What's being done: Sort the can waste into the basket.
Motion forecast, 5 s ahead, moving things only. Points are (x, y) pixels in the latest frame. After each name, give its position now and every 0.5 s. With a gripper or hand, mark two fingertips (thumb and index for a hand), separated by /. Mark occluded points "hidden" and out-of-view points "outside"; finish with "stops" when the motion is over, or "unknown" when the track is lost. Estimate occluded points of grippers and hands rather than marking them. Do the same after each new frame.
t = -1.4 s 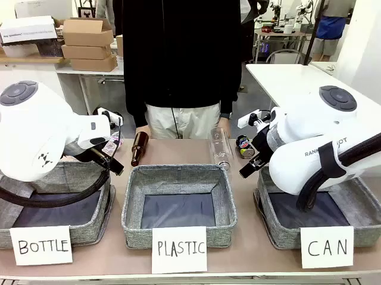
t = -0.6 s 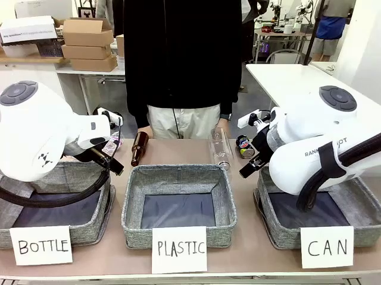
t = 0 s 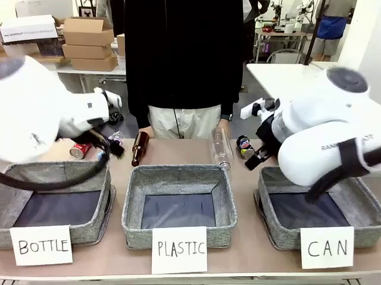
brown glass bottle: (139, 148) (139, 148) (139, 148) (139, 148) (144, 138) (154, 115) (152, 96) (131, 85) (106, 118) (79, 181) (69, 206)
hand on the left: (152, 139)/(146, 145) (152, 139)/(146, 145) (151, 139)/(146, 145) (153, 133)/(147, 139) (159, 119)/(152, 126) (166, 106)/(156, 117) (163, 94)/(150, 108) (144, 81)/(130, 99) (121, 100)/(106, 116) (98, 140)/(78, 152) (99, 153)/(81, 162)
robot's left gripper: (120, 155)/(98, 144) (93, 115)/(70, 103) (100, 115)/(85, 117) (42, 106)/(45, 138) (25, 110)/(28, 145) stops
robot's right gripper: (267, 149)/(248, 164) (312, 113)/(284, 134) (303, 132)/(276, 138) outside/(374, 84) outside outside outside (360, 125)/(342, 104) (295, 127)/(269, 126) (290, 124)/(265, 122) (269, 128)/(247, 125)

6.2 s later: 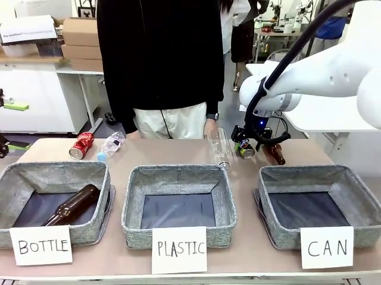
large clear plastic bottle: (220, 148) (219, 148) (217, 148) (205, 137) (194, 96) (183, 12) (171, 107) (172, 205) (177, 205) stops
black Pepsi can: (245, 147) (246, 146) (247, 144) (257, 126) (283, 128) (330, 159) (333, 169) (328, 179) (304, 216) (298, 214) (298, 214)
hand on the left: (141, 141)/(134, 147) (144, 140)/(138, 147) (150, 139)/(145, 146) (150, 139)/(144, 146) (149, 140)/(144, 147) (148, 140)/(143, 147) (145, 139)/(140, 146) (143, 139)/(137, 145) (142, 140)/(137, 146) stops
hand on the right: (205, 137)/(210, 142) (201, 130)/(206, 136) (196, 117)/(200, 125) (193, 118)/(207, 128) (186, 91)/(208, 96) (175, 21)/(199, 9) (174, 108)/(194, 105) (181, 162)/(188, 179) (194, 110)/(196, 118) (209, 136)/(213, 141) (207, 136)/(211, 142)
robot's right gripper: (256, 151)/(236, 150) (247, 155)/(243, 155) (247, 156)/(242, 156) (247, 147)/(247, 147) (274, 133)/(274, 133) (320, 177)/(320, 177) (324, 187)/(319, 187) (329, 183)/(317, 181) (335, 175)/(314, 170) (328, 160)/(311, 151) (328, 108)/(340, 79)

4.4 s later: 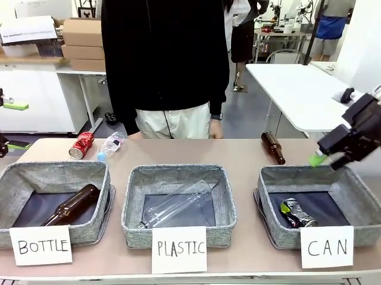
small water bottle with blue cap: (111, 145) (111, 145) (111, 145) (111, 145) (114, 144) (135, 113) (165, 9) (164, 28) (152, 141) (145, 200) (146, 202)
hand on the left: (142, 141)/(136, 147) (141, 141)/(135, 148) (140, 141)/(134, 148) (148, 140)/(142, 146) (132, 129)/(115, 132) (142, 112)/(127, 112) (168, 8)/(161, 4) (172, 25)/(154, 16) (166, 132)/(143, 132) (159, 180)/(141, 189) (153, 166)/(140, 175)
robot's left gripper: (26, 110)/(29, 145) (26, 110)/(29, 145) (26, 110)/(29, 145) (26, 110)/(29, 145) (47, 116)/(38, 142) (74, 122)/(54, 135) (71, 119)/(52, 132) (71, 120)/(52, 133) (92, 129)/(71, 136) (93, 139)/(71, 142) (95, 149)/(78, 151)
robot's right gripper: (333, 169)/(312, 162) (329, 115)/(337, 89) (326, 120)/(331, 95) (329, 120)/(334, 95) stops

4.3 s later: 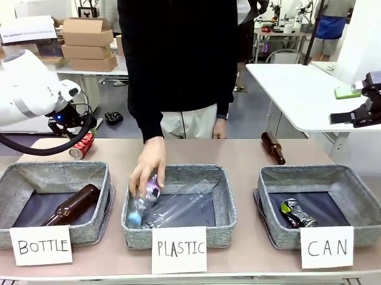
small water bottle with blue cap: (145, 199) (146, 201) (147, 204) (148, 206) stops
red cola can: (82, 145) (82, 145) (83, 145) (84, 144) (76, 137) (62, 126) (49, 114) (49, 116) (161, 113) (261, 154) (307, 183)
brown glass bottle: (273, 147) (273, 147) (273, 147) (273, 147) (273, 147) (273, 147) (273, 147) (272, 147) (209, 98) (179, 48) (179, 28)
hand on the left: (161, 185)/(142, 195) (156, 172)/(140, 181) (150, 158)/(139, 166) (145, 144)/(137, 151) (144, 139)/(139, 145) (147, 139)/(142, 145) (151, 139)/(145, 145) (152, 139)/(146, 145) (152, 139)/(146, 145) outside outside
hand on the right: (214, 136)/(217, 141) (211, 136)/(215, 140) (209, 135)/(213, 140) (206, 135)/(210, 139) (209, 133)/(213, 137) (215, 130)/(219, 135) (221, 126)/(224, 132) (263, 148)/(280, 145) (208, 97)/(211, 103) (176, 52)/(182, 54) (175, 35)/(183, 32)
robot's left gripper: (95, 134)/(73, 138) (97, 148)/(75, 150) (88, 151)/(85, 151) (92, 149)/(80, 151) (85, 126)/(72, 130) (66, 108)/(57, 116) (66, 108)/(57, 116) (51, 119)/(46, 127) (134, 112)/(128, 116) (280, 185)/(269, 174) (305, 199)/(294, 185)
robot's right gripper: (330, 120)/(334, 95) (330, 120)/(335, 95) (330, 120)/(335, 95) (330, 120)/(335, 95) (330, 119)/(335, 94) (330, 120)/(334, 94) (329, 121)/(334, 95) outside outside outside outside

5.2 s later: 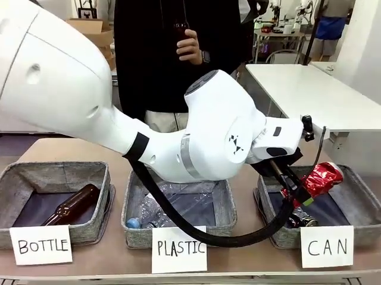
black Pepsi can: (298, 214) (306, 207) (313, 200) stops
red cola can: (313, 184) (310, 198) (307, 211) stops
brown glass bottle: (182, 27) (182, 27) (183, 26) (182, 27) (182, 24) (180, 19) (147, 62) (94, 135) (42, 208) stops
hand on the left: outside outside outside (152, 140)/(146, 146) (164, 115)/(159, 123) (177, 52)/(179, 60) (150, 64)/(149, 69) (98, 134)/(87, 138) (46, 204)/(25, 206) (107, 163)/(95, 168) (143, 139)/(138, 145)
hand on the right: (177, 34)/(185, 31) (178, 34)/(186, 31) (179, 33)/(187, 30) (178, 35)/(186, 32) (178, 32)/(186, 29) (182, 24)/(184, 30) (191, 47)/(190, 56) (201, 90)/(202, 97) (211, 134)/(214, 137) (208, 135)/(212, 139) (206, 136)/(210, 141)
robot's left gripper: (310, 201)/(300, 187) (310, 203)/(295, 183) (308, 202)/(291, 178) (184, 177)/(173, 160) (50, 116)/(42, 129) outside (8, 89)/(10, 117) stops
robot's right gripper: outside outside outside outside (377, 130)/(377, 106) (324, 112)/(322, 91) (332, 115)/(331, 94) stops

